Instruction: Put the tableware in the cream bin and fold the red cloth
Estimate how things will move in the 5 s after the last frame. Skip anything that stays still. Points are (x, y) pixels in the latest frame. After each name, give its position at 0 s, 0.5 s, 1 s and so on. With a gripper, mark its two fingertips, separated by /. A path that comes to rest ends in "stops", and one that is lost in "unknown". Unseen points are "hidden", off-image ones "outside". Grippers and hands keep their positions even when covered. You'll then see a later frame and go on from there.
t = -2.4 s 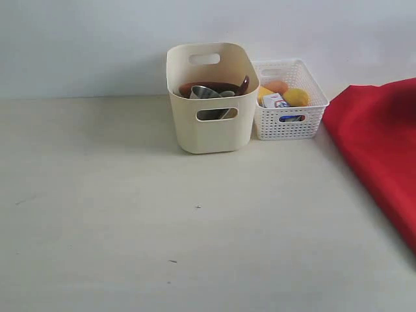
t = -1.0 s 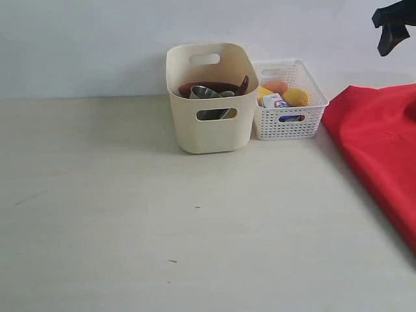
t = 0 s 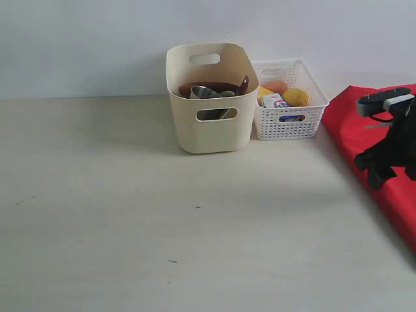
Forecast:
red cloth: (383, 144) (384, 140) (386, 135) (388, 130) (385, 132) (381, 134) (378, 135) (378, 135) (377, 129) stops
robot's right gripper: (371, 186)/(408, 176) (386, 195)/(396, 193) (381, 168)/(383, 167) (383, 158)/(385, 157) (356, 145)/(358, 143) (358, 158)/(374, 134) (396, 116)/outside outside outside outside outside

